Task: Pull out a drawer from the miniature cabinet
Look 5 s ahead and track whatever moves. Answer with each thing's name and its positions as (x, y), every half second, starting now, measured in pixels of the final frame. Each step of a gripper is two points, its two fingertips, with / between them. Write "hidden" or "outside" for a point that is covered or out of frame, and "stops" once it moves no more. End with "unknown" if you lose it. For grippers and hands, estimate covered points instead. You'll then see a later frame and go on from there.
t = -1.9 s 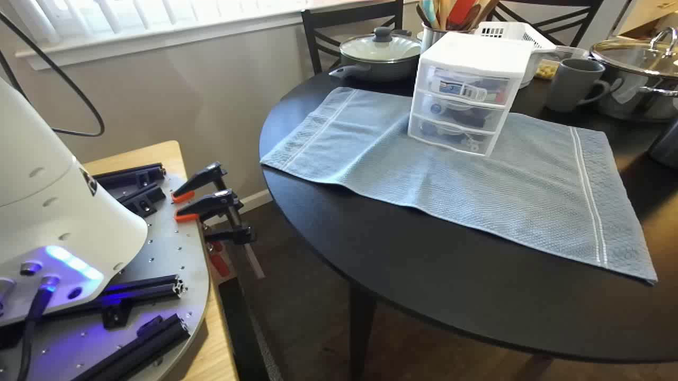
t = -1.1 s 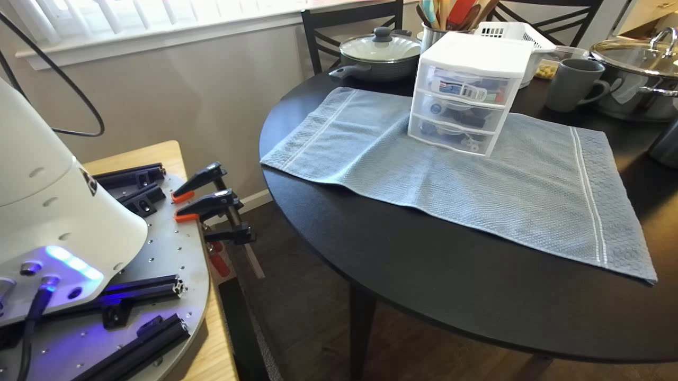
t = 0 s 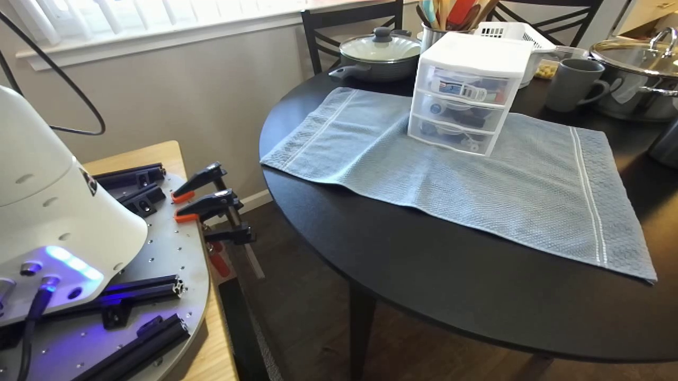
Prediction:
gripper: outside (384, 62)/(397, 13) (391, 75)/(406, 26) (401, 75)/(422, 23) (409, 112)/(447, 60) (423, 111)/(451, 55) (417, 115)/(434, 56) (406, 112)/(422, 51) stops

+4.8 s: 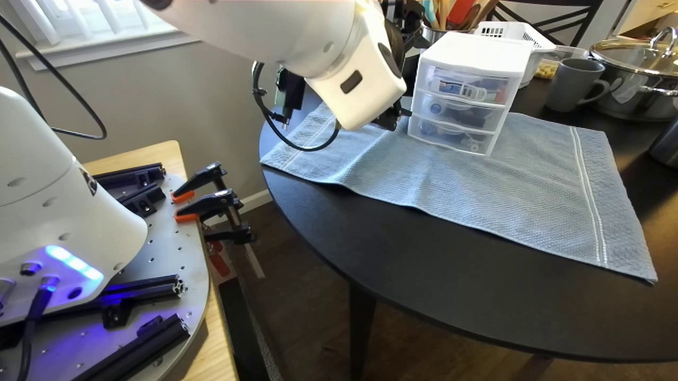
gripper: (405, 112)/(422, 51) (398, 102)/(415, 43) (390, 127)/(411, 75) (417, 97)/(426, 37) (406, 84)/(406, 26) (405, 86)/(405, 28) (395, 86)/(392, 30) (380, 166)/(381, 116) (384, 179)/(386, 131) (394, 170)/(396, 118) (425, 144)/(426, 81)

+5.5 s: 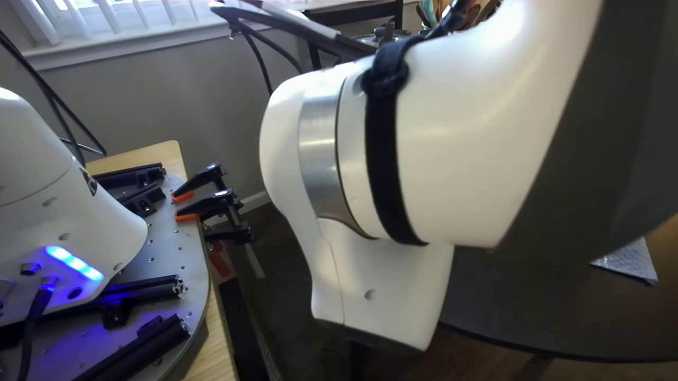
gripper: (438, 105)/(438, 44) (439, 113)/(440, 57) (443, 120)/(445, 67) (444, 120)/(445, 67) (444, 120)/(445, 67) (448, 145)/(451, 96) (447, 132)/(456, 84) (453, 132)/(469, 84) (458, 124)/(476, 79) (461, 123)/(483, 82) (445, 129)/(469, 82)

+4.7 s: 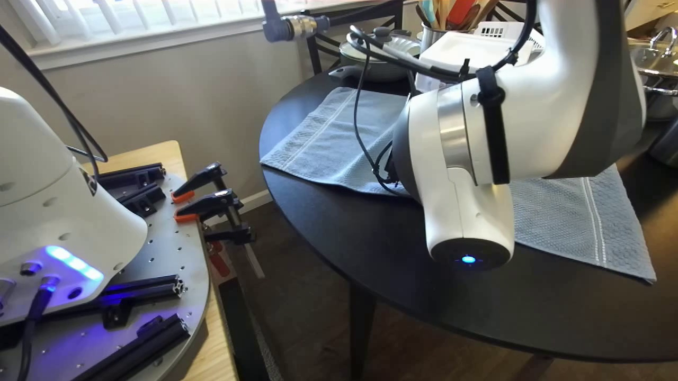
gripper: (452, 124)/(475, 82) (453, 129)/(479, 79) (452, 105)/(477, 53) (440, 107)/(462, 60) (439, 114)/(460, 68) (443, 114)/(455, 89) (443, 125)/(459, 93) (451, 115)/(457, 102) (455, 110)/(458, 104) (456, 112)/(458, 107) (457, 120)/(460, 114)

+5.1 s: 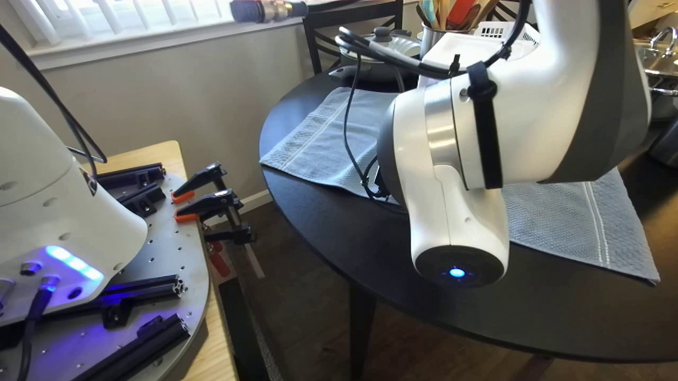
gripper: (456, 122)/(459, 116) (457, 134)/(460, 128) (455, 150)/(458, 143) (453, 169)/(456, 163) (451, 171)/(457, 160) (444, 201)/(462, 167) (444, 206)/(468, 158) (441, 174)/(463, 124) (447, 143)/(470, 88) (448, 106)/(470, 48) (470, 63)/outside

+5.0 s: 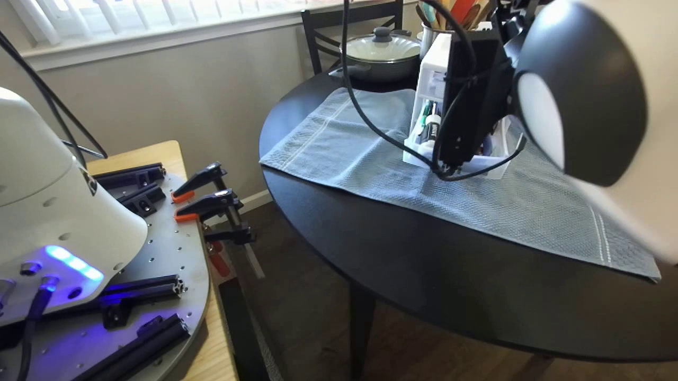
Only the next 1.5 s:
gripper: (470, 63)/outside (495, 52)/outside (529, 56)/outside (540, 54)/outside

